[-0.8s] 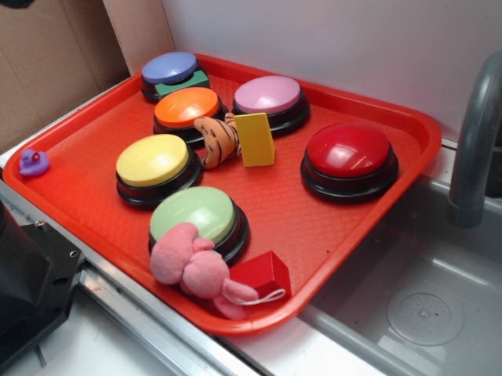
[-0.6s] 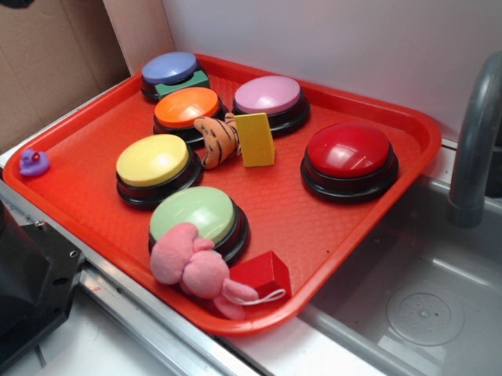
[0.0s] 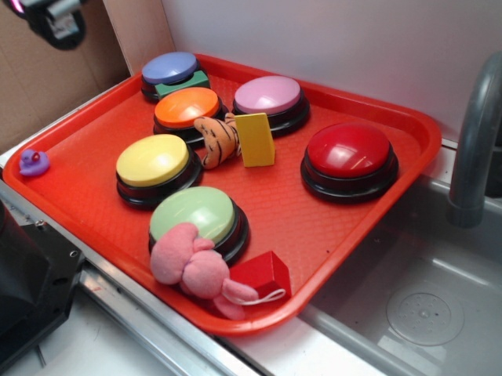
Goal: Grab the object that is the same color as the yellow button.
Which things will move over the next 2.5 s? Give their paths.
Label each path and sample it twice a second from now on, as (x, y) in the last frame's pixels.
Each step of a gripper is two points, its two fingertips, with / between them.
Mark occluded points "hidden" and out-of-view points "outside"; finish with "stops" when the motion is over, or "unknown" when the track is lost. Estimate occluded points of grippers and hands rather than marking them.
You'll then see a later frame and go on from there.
yellow wooden block: (255, 140) (255, 140) (255, 140) (255, 140) (253, 144) (239, 120)
robot's right gripper: (40, 16)/(73, 36) (163, 58)/(179, 96) (229, 100)/(240, 140) (269, 127)/(273, 167) (265, 140)/(267, 162) (258, 123)/(261, 141)

